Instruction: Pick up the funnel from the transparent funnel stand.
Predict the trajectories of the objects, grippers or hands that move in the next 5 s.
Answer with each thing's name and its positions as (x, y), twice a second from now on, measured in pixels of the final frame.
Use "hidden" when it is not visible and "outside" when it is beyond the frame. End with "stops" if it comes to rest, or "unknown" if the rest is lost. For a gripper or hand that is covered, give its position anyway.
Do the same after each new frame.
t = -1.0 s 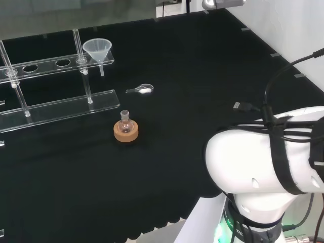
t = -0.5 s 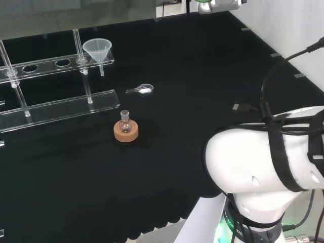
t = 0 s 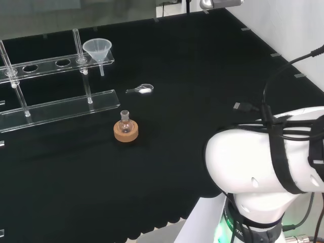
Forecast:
robot's hand: outside outside outside outside (95, 5) (85, 25) (79, 38) (85, 40) (88, 42) (91, 45) (92, 49)

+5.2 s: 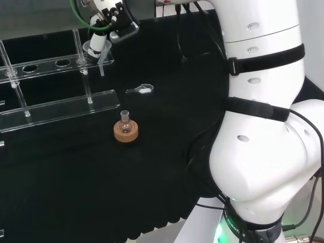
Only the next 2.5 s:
translucent plastic funnel: (98, 52) (98, 52) (98, 52) (98, 48) (98, 39) (97, 29)
robot's hand: (92, 50) (93, 50) (91, 52) (93, 53) (95, 48) (94, 33)

